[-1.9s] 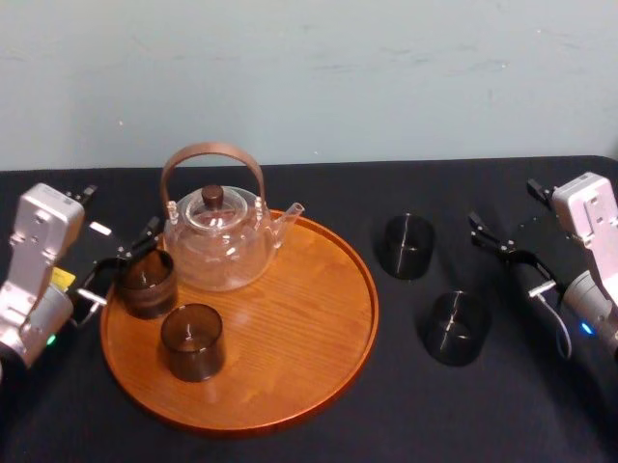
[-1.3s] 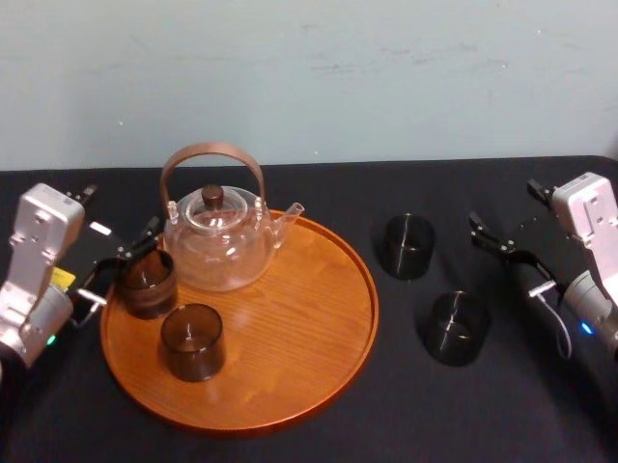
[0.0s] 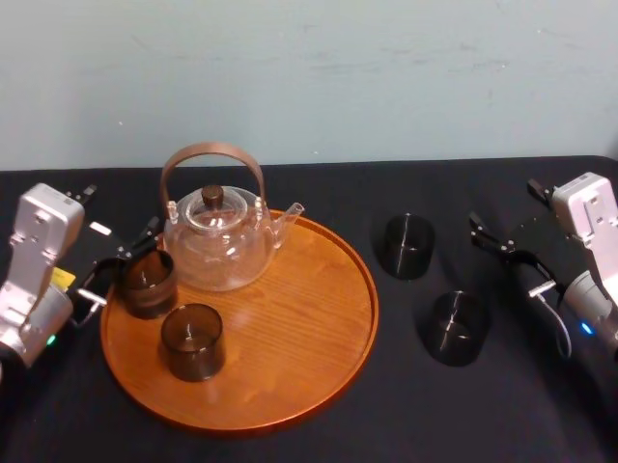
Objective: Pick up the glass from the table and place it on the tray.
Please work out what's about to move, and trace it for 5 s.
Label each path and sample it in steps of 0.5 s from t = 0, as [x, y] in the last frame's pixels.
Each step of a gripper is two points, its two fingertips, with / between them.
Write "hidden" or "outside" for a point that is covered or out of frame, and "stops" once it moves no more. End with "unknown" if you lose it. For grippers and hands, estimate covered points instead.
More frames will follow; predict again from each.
robot's right gripper: [475, 212]/[530, 184] [475, 212]/[530, 184] [479, 215]/[533, 191] [496, 240]/[549, 212] [510, 292]/[559, 258] [505, 333]/[549, 293] [482, 355]/[523, 313] [468, 355]/[507, 319] [454, 341]/[494, 306] [439, 333]/[477, 298] [439, 332]/[478, 297]

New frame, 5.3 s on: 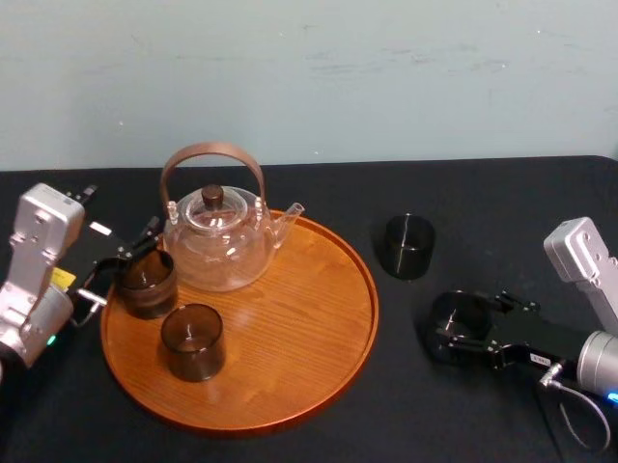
smoky glass cup: [457, 328] [456, 325] [434, 294] [375, 283] [319, 305] [303, 331] [297, 351] stops
robot's right gripper: [440, 330]/[475, 299] [441, 329]/[475, 299] [425, 299]/[457, 264] [358, 287]/[387, 246] [302, 313]/[327, 269] [285, 345]/[309, 302] [283, 361]/[306, 318] [283, 361]/[308, 313] [283, 360]/[309, 313] [298, 357]/[323, 309] [350, 352]/[375, 303]

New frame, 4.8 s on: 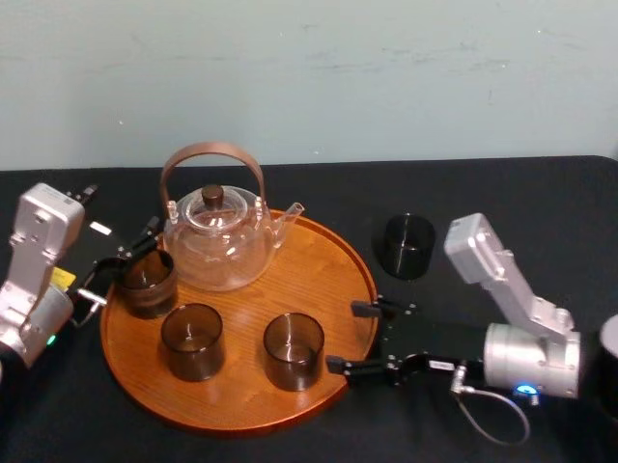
robot's right gripper: [325, 357]/[351, 308] [386, 329]/[414, 281] [433, 277]/[474, 246] [440, 265]/[483, 241] [423, 255]/[466, 232] [409, 251]/[451, 228] [393, 246]/[434, 223] [389, 243]/[430, 220] stops

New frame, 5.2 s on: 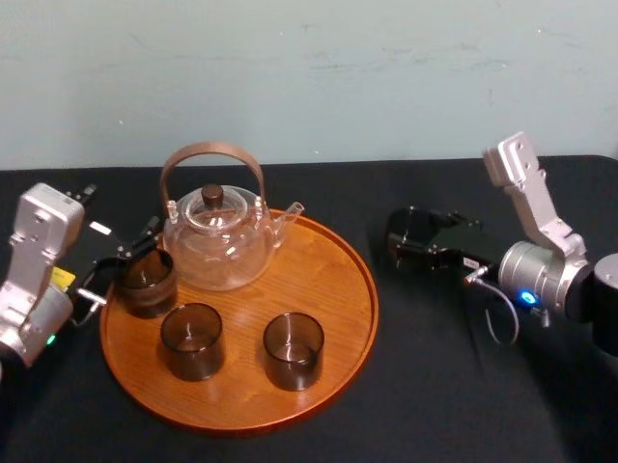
smoky glass cup: [410, 239] [415, 201] [380, 224] [345, 247] [324, 268] [324, 281] [323, 285] stops
robot's right gripper: [394, 235]/[431, 215] [397, 198]/[436, 174] [346, 218]/[381, 187] [311, 251]/[343, 218] [307, 270]/[339, 238] [308, 284]/[339, 253] [309, 284]/[340, 253] [307, 286]/[343, 251] [313, 288]/[348, 253] [354, 291]/[387, 253] [414, 250]/[455, 218]

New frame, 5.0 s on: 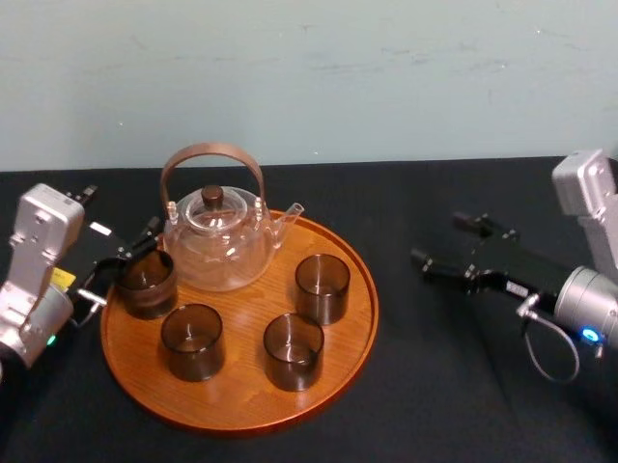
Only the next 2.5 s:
robot's right gripper: [414, 250]/[455, 218] [442, 226]/[491, 205] [433, 236]/[482, 218] stops

